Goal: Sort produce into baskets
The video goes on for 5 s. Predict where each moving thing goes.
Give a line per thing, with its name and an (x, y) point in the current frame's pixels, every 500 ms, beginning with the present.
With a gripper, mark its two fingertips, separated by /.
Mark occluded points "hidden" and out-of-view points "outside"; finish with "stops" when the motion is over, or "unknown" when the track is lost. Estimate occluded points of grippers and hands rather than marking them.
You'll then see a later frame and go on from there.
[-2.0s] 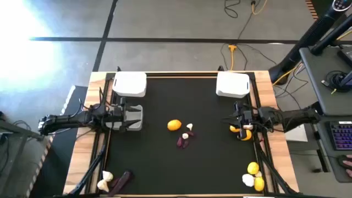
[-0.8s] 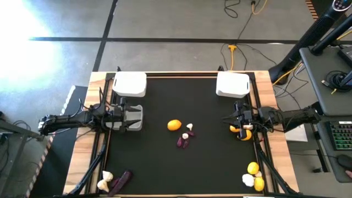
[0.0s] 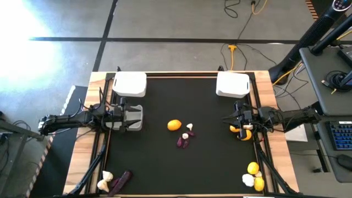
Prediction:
left gripper: (141, 110)/(141, 120) (141, 110)/(141, 120) (141, 109)/(140, 119) (140, 104)/(138, 114) (139, 99)/(136, 108) (152, 96)/(154, 104) (163, 99)/(167, 108) (169, 110)/(175, 121) (172, 118)/(176, 129) (165, 119)/(168, 130) (152, 118)/(155, 130)

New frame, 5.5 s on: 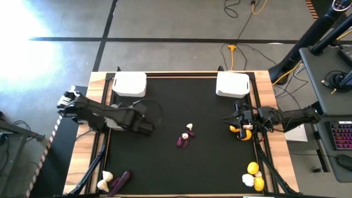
orange-yellow lemon: hidden hidden (123, 115) (121, 116) (125, 119) (127, 121) (129, 122) stops
left gripper: (140, 118)/(142, 129) (128, 112)/(130, 123) (124, 110)/(125, 121) (124, 108)/(126, 119) (137, 103)/(138, 116) (136, 127)/(131, 138) (127, 160)/(118, 166) (125, 180)/(113, 178) (126, 185)/(114, 179) (126, 184)/(117, 178) (128, 179)/(122, 174)

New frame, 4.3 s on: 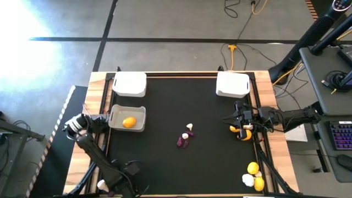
long purple eggplant: (120, 184) hidden (128, 153) (130, 119) (131, 90) (130, 79) (130, 79) (130, 81) (131, 86) (130, 89) (130, 89)
left gripper: (125, 186)/(115, 179) (127, 181)/(120, 176) (131, 164)/(125, 159) (136, 119)/(130, 115) (137, 89)/(130, 86) (134, 78)/(128, 76) (135, 78)/(128, 75) (136, 80)/(130, 76) (140, 85)/(131, 76) (153, 86)/(145, 79) (174, 111)/(188, 121)

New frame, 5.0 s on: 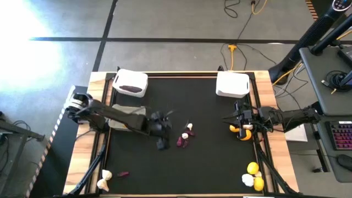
small purple eggplant: (180, 142) (180, 142) (180, 142) (180, 142) (182, 136) (180, 121) hidden hidden hidden (136, 83) (136, 84)
left gripper: (174, 111)/(188, 121) (175, 119)/(187, 128) (175, 127)/(186, 136) (176, 136)/(185, 143) (180, 133)/(185, 137) (171, 110)/(176, 114) (147, 78)/(151, 82) (141, 79)/(146, 83) (135, 80)/(142, 84) (131, 77)/(140, 82) (151, 92)/(155, 102)

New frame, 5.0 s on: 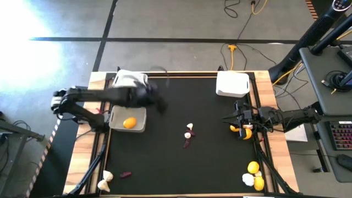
small purple eggplant: (186, 144) (186, 144) (186, 144) (186, 144) (187, 143) (187, 141) (176, 121) (162, 97) hidden hidden hidden
left gripper: (151, 92)/(155, 102) (175, 132)/(186, 139) (178, 137)/(187, 143) (180, 141)/(189, 147) (182, 142)/(189, 147) (184, 140)/(189, 143) (173, 120)/(179, 123) (153, 92)/(158, 95) (138, 81)/(143, 84) (136, 80)/(143, 83) (147, 84)/(155, 91)

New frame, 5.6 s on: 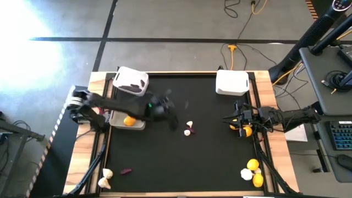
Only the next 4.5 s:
left gripper: (168, 92)/(175, 106) (181, 113)/(185, 124) (188, 126)/(190, 134) (188, 127)/(189, 133) (188, 124)/(190, 130) (169, 112)/(171, 118) (135, 87)/(137, 92) (128, 82)/(131, 88) (129, 81)/(132, 87) (125, 83)/(129, 91)

